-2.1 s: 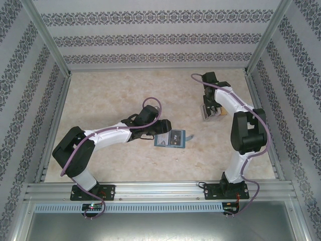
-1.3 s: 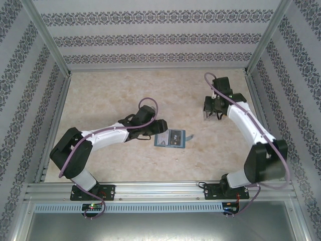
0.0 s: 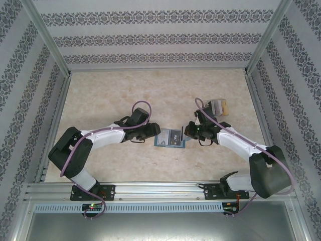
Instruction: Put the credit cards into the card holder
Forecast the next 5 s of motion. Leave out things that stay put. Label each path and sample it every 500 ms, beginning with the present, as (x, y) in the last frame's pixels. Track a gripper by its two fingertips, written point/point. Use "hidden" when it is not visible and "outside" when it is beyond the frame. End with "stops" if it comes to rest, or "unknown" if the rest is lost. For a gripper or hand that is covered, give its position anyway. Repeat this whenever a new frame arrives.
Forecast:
white credit card with black stripe: (182, 134) (180, 133) (178, 132) (176, 131) (177, 130) (179, 130) (171, 136) (171, 136) (171, 136) (169, 136) (167, 135)
robot's left gripper: (150, 134)/(158, 131) (151, 136)/(159, 134) (152, 138)/(159, 136) (155, 138)/(159, 136) (155, 135)/(160, 133) (152, 134)/(160, 131) (155, 136)/(160, 134) stops
robot's right gripper: (186, 132)/(186, 132) (187, 134)/(187, 134) (184, 134)/(184, 134) (179, 131)/(179, 131) (178, 131)/(178, 131) (182, 127)/(182, 127) (174, 135)/(174, 135) (175, 137)/(175, 137) (174, 138)/(174, 138) (172, 137)/(172, 137) (168, 136)/(169, 136)

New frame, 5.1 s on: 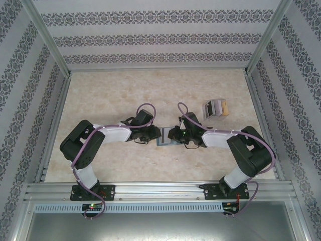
robot's left gripper: (156, 137)/(160, 135) (155, 134)/(160, 133) (157, 132)/(161, 131) (157, 132)/(160, 131) (156, 133)/(160, 132) (155, 132)/(160, 130) (154, 131)/(159, 129) (153, 129)/(160, 127) (154, 129)/(163, 126) (151, 135)/(163, 131) (156, 134)/(166, 131)
robot's right gripper: (169, 136)/(170, 137) (170, 135)/(173, 136) (168, 135)/(169, 136) (166, 134)/(168, 135) (167, 130)/(172, 131) (169, 133)/(171, 134) (171, 129)/(174, 130) (195, 114)/(201, 116) (197, 112)/(203, 113) (188, 125)/(194, 126) (189, 130)/(189, 130)

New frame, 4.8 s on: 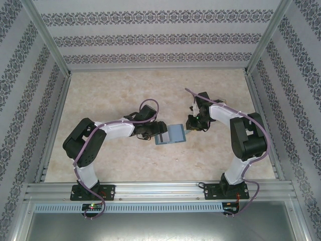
teal card holder wallet: (170, 134) (174, 133) (176, 135) stops
robot's left gripper: (154, 135)/(165, 131) (162, 129)/(170, 125) (175, 130)/(182, 126) (177, 131)/(183, 126) (174, 130)/(182, 126) (162, 131)/(170, 129) (167, 134)/(173, 133) (169, 135)/(174, 134) stops
robot's right gripper: (188, 129)/(191, 129) (189, 131)/(189, 131) (188, 131)/(191, 132) (191, 131)/(193, 132) (192, 132)/(192, 132) (191, 131)/(191, 131) (189, 130)/(189, 130) (182, 131)/(182, 131) (179, 131)/(179, 131) stops

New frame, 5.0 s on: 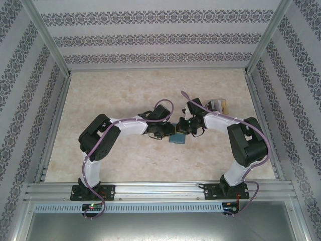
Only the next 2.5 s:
teal card holder wallet: (177, 134) (166, 143) (164, 145) stops
robot's left gripper: (170, 135)/(173, 134) (156, 139)/(161, 137) (134, 129)/(146, 126) (88, 124)/(107, 120) (84, 123)/(102, 120) (95, 116)/(112, 117)
robot's right gripper: (177, 132)/(177, 132) (165, 140)/(165, 140) (170, 124)/(183, 122) (202, 114)/(219, 111) (206, 111)/(222, 109) (208, 110)/(225, 110)

